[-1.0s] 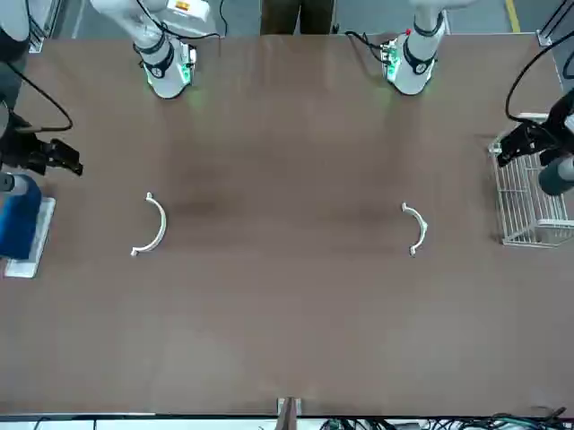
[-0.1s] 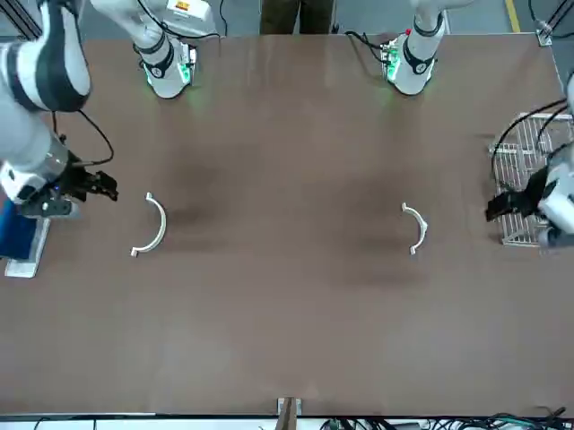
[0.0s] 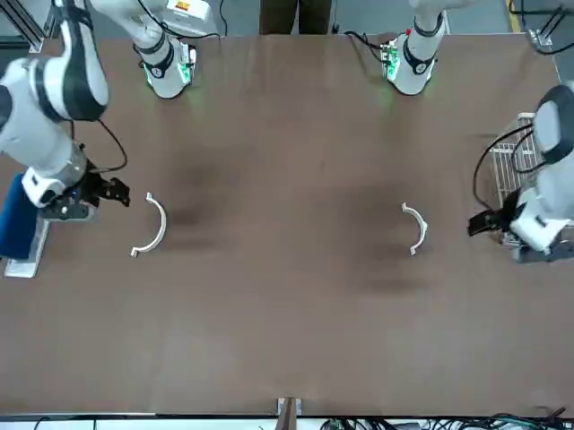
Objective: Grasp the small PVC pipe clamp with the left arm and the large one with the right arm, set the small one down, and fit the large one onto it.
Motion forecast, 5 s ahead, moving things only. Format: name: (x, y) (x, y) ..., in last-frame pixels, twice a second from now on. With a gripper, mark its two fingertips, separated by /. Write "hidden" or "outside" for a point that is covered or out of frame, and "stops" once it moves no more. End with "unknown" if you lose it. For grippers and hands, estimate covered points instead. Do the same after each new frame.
small white pipe clamp: (415, 228) (415, 228) (415, 228) (417, 230) (420, 231) (392, 227) (344, 220) (296, 212) (278, 212) stops
large white pipe clamp: (150, 225) (150, 225) (150, 225) (150, 225) (150, 225) (143, 224) (131, 223) (119, 223) (142, 222) (188, 222) (225, 224)
left gripper: (127, 204)/(97, 205) (155, 218)/(130, 217) (167, 229)/(149, 228) (166, 229)/(152, 227) (165, 228)/(155, 227) (158, 226)/(150, 224) (149, 222)/(139, 220) (139, 219)/(129, 217) (164, 217)/(153, 215) (211, 217)/(201, 215) (245, 221)/(236, 219)
right gripper: (470, 235)/(504, 231) (422, 234)/(444, 231) (415, 224)/(432, 226) (419, 226)/(432, 228) (423, 228)/(432, 229) (396, 225)/(404, 226) (349, 218)/(357, 220) (302, 212)/(309, 213) (283, 212)/(293, 213) (283, 216)/(298, 217) (338, 240)/(364, 240)

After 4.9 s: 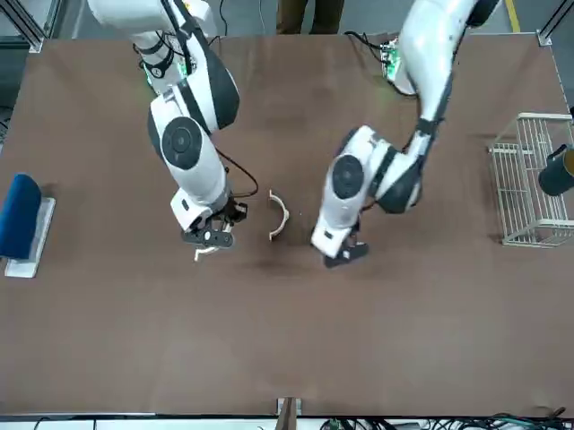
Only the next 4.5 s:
large white pipe clamp: (214, 225) (266, 221) (284, 219) (287, 215) stops
left gripper: (235, 221)/(226, 219) (286, 218)/(277, 217) (301, 216)/(293, 215) (304, 213)/(295, 212) (302, 212)/(294, 211) (304, 213)/(290, 211) (287, 214)/(263, 211) (197, 219)/(163, 209) (102, 184)/(65, 176) (55, 166)/(15, 167)
right gripper: (325, 238)/(349, 239) (394, 246)/(425, 244) (444, 200)/(482, 193) (455, 180)/(495, 178) stops

